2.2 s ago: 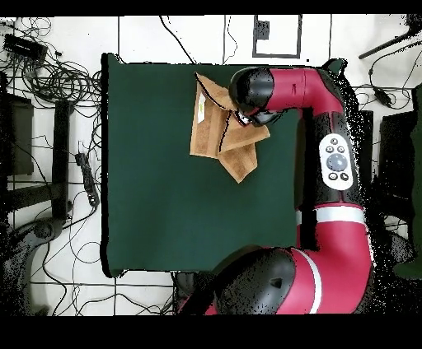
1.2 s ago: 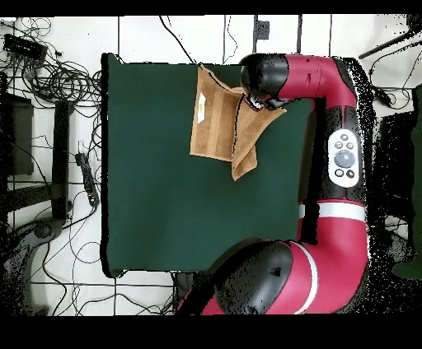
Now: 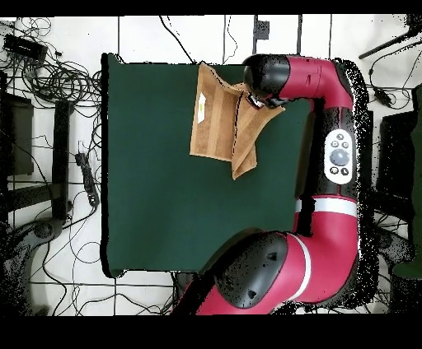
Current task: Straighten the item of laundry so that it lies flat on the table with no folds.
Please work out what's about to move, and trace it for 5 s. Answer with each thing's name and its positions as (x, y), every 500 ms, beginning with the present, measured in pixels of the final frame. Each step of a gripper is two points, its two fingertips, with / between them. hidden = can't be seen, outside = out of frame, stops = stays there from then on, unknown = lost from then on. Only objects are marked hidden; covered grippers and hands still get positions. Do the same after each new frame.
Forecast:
brown towel: (230, 120) (231, 119) (231, 118) (231, 117) (232, 116) (236, 116) (239, 115) (240, 114) (242, 113) stops
gripper: (264, 98)/(264, 98) (267, 96)/(267, 96) (268, 95)/(268, 95) (269, 94)/(269, 94) (268, 90)/(268, 90) (269, 85)/(269, 85) (269, 81)/(269, 81) (270, 80)/(270, 80) (270, 80)/(271, 78) (270, 80)/(280, 68) (272, 77)/(282, 66)

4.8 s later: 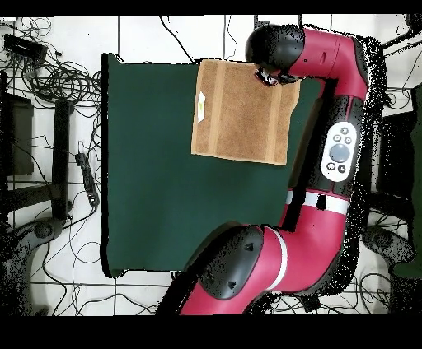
gripper: (272, 78)/(282, 66) (270, 79)/(280, 67) (259, 88)/(268, 76) (258, 90)/(267, 78) (256, 92)/(265, 81) (251, 91)/(262, 82) (248, 94)/(260, 86) (247, 92)/(258, 84) (245, 101)/(256, 93) (244, 102)/(255, 95) (252, 93)/(264, 85)

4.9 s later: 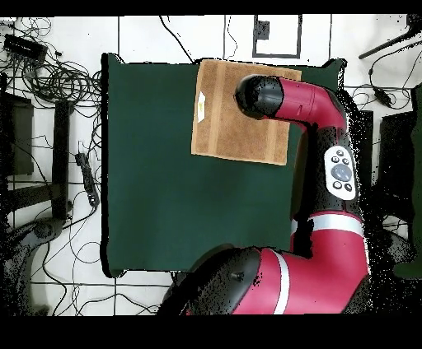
gripper: (249, 96)/(261, 88) (260, 93)/(273, 85) (266, 105)/(279, 98) (269, 119)/(281, 112) (269, 123)/(281, 116) (266, 126)/(278, 119) (262, 129)/(274, 122) (259, 133)/(270, 126) stops

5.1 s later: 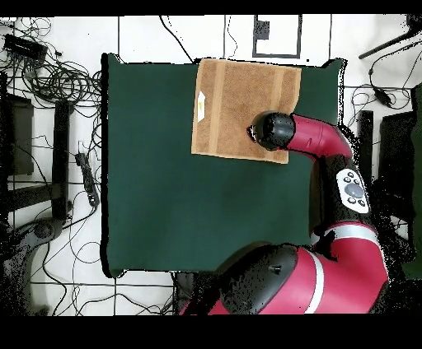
gripper: (257, 131)/(267, 125) (257, 131)/(268, 125) (257, 131)/(268, 125) (257, 131)/(268, 125) (257, 131)/(268, 125) (257, 131)/(268, 125) (257, 131)/(268, 125) (257, 131)/(268, 125) (256, 130)/(268, 125) (251, 124)/(263, 121) (244, 118)/(256, 115)

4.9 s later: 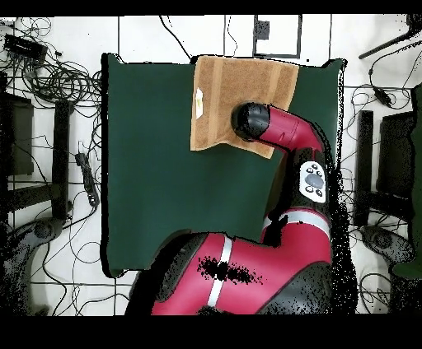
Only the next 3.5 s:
brown towel: (240, 105) (239, 104) (243, 105) (250, 109) stops
gripper: (245, 119)/(258, 116) (244, 118)/(257, 115) (255, 124)/(267, 122) (271, 131)/(284, 130) (270, 131)/(277, 130) (269, 129)/(269, 129) (269, 129)/(269, 129) (263, 124)/(263, 124)

